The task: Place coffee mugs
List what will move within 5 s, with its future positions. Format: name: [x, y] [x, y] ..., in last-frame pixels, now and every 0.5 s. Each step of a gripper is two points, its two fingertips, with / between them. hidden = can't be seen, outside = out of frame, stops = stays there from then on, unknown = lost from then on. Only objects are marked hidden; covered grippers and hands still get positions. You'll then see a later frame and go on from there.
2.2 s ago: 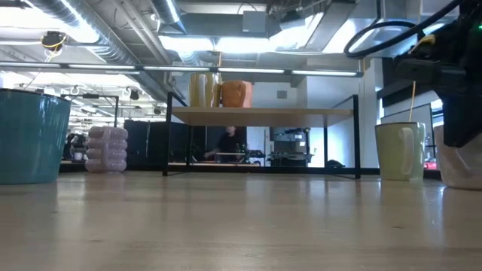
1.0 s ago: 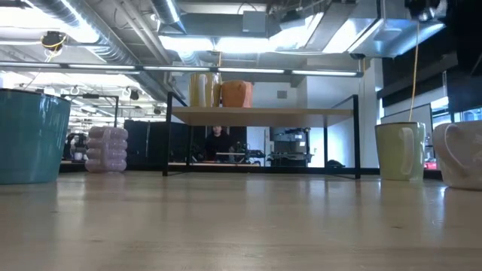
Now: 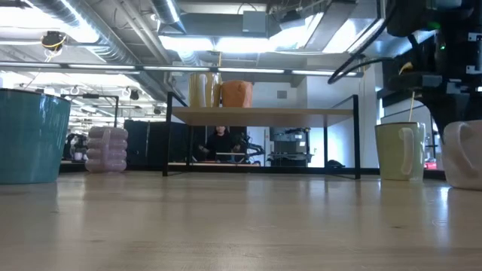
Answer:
white floral mug: [472, 154] [441, 142] [411, 144] [417, 144] [420, 151] [420, 151] [420, 151] [420, 151] [419, 150] [413, 143] [389, 130]
robot's right gripper: [448, 144]/[461, 143] [418, 126]/[419, 126] [407, 127]/[407, 127] [419, 128]/[417, 129] [423, 108]/[419, 117] [480, 53]/outside [454, 57]/[475, 65] [468, 110]/outside [458, 149]/[476, 153] [466, 157]/[470, 158] [409, 91]/[412, 92]

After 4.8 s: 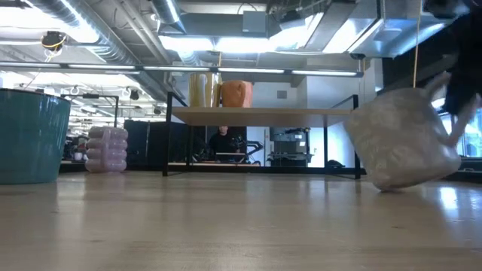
white floral mug: [406, 136] [363, 120] [318, 71] [295, 74] [276, 80] [273, 93] stops
robot's right gripper: [442, 112]/[446, 113] [388, 88]/[391, 89] [343, 45]/[346, 46] [314, 42]/[317, 43] [287, 66]/[289, 66] [285, 83]/[287, 84] [280, 90]/[283, 90] [275, 88]/[280, 89] [272, 88]/[280, 91] [273, 67]/[285, 72] [274, 26]/[281, 40]

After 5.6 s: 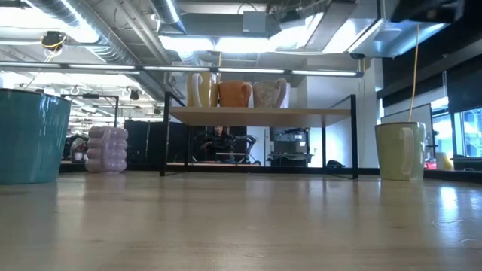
teal mug with white handle: [20, 136] [20, 136] [20, 136] [48, 127] [97, 111] [145, 96] [195, 113] [245, 131] [255, 135] stops
robot's left gripper: outside [68, 18]/outside [41, 65]/[34, 55] [25, 116]/[16, 112] [36, 107]/[35, 106] [154, 70]/[154, 68] [258, 95]/[260, 93] [272, 102]/[280, 98] [266, 84]/[282, 71] outside outside
robot's right gripper: outside/[392, 21] outside/[402, 21] [382, 9]/[390, 34] [385, 15]/[392, 40] [383, 16]/[390, 40] [406, 10]/[403, 33] [479, 18]/[461, 41] outside/[479, 61] outside [480, 3]/[459, 38] [329, 8]/[331, 43]

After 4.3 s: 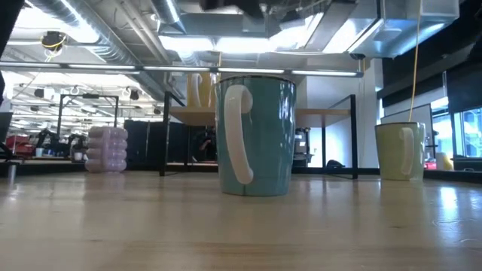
robot's left gripper: [259, 16]/outside outside [128, 4]/outside [120, 28]/[107, 6] [132, 22]/outside [134, 24]/[124, 2] [135, 24]/[124, 3] [136, 23]/[125, 2] [138, 18]/outside [137, 18]/outside [145, 24]/[136, 5]
robot's right gripper: outside/[479, 62] outside/[374, 15] [256, 68]/[273, 90] [218, 113]/[242, 128] [209, 116]/[232, 129] [236, 132]/[239, 133] [245, 138]/[249, 140] [263, 138]/[280, 149] [267, 118]/[289, 134] [253, 109]/[279, 125] [265, 124]/[279, 129]

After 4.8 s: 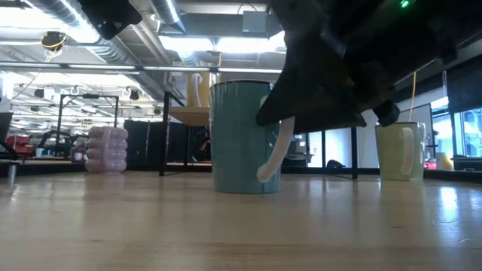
teal mug with white handle: [248, 135] [287, 126] [325, 116] [344, 99] [333, 73] [322, 47] [315, 40] [313, 62] [310, 79] [308, 87] [307, 90]
robot's left gripper: [140, 20]/outside [147, 26]/[139, 7] [147, 25]/[138, 6] [136, 14]/outside outside outside outside [158, 3]/outside [164, 11]/outside stops
robot's right gripper: [260, 123]/[283, 133] [271, 127]/[274, 128] [274, 113]/[277, 114] [284, 61]/[284, 61] [304, 17]/[304, 17] [292, 1]/[292, 1] [302, 18]/[302, 18] [307, 44]/[307, 44] [305, 54]/[305, 54] [306, 66]/[306, 67] [306, 75]/[306, 75]

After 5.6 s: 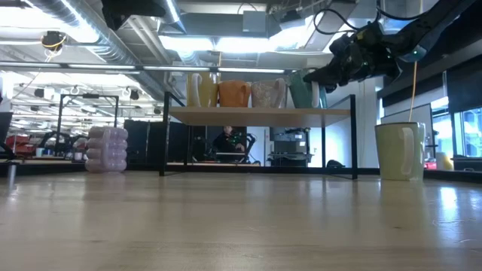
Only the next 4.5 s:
robot's left gripper: [165, 12]/outside [167, 10]/outside [166, 10]/outside [166, 10]/outside [166, 10]/outside [163, 5]/outside outside outside stops
robot's right gripper: [306, 77]/[306, 77] [306, 82]/[305, 83] [306, 83]/[305, 87] [317, 84]/[317, 89] [337, 55]/[338, 65] outside/[316, 16] outside outside outside outside

